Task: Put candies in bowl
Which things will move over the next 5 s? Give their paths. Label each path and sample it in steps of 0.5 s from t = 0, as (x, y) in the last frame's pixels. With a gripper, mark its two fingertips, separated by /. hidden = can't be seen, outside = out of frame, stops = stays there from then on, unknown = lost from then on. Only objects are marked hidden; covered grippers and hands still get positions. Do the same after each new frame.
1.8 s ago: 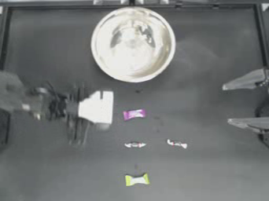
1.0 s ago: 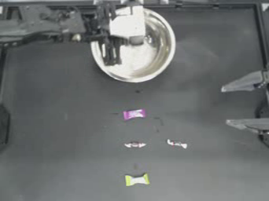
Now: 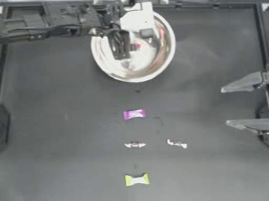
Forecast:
left gripper: (133, 31)/(137, 48) (122, 50)/(126, 73) (94, 71)/(96, 93) (69, 89)/(68, 109) (61, 96)/(60, 115) stops
right gripper: (221, 90)/(226, 123) (223, 90)/(228, 122) (224, 90)/(229, 122) (223, 91)/(229, 122) (213, 98)/(217, 127) (200, 109)/(204, 137) (188, 121)/(192, 147) (179, 129)/(182, 153) (174, 133)/(176, 155) (171, 137)/(173, 156) (171, 140)/(172, 151)

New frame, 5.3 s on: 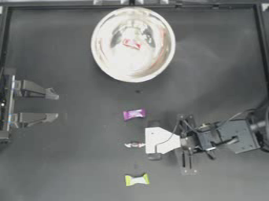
brown and white twist-wrapped candy: hidden hidden hidden (148, 57) (140, 35) (139, 39) (142, 45) stops
left gripper: (59, 98)/(58, 115) (59, 98)/(59, 115) (62, 99)/(62, 116) (64, 99)/(64, 116) (64, 98)/(64, 115) (64, 97)/(64, 114) (63, 97)/(64, 113) (63, 95)/(64, 111) (63, 93)/(64, 109) (87, 79)/(90, 99) (117, 87)/(119, 112)
right gripper: (172, 143)/(172, 147) (172, 137)/(173, 141) (160, 94)/(160, 98) (148, 54)/(147, 58) (140, 33)/(139, 37) (140, 32)/(137, 42) (143, 29)/(136, 54) (176, 56)/(173, 83) (208, 82)/(210, 112) stops

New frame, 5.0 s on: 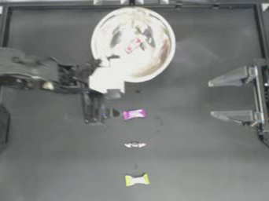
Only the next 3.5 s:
left gripper: (119, 88)/(121, 113) (133, 94)/(133, 117) (133, 98)/(133, 119) (134, 102)/(133, 121) (134, 104)/(134, 121) (135, 106)/(135, 119) (136, 107)/(136, 116) (137, 108)/(136, 115)

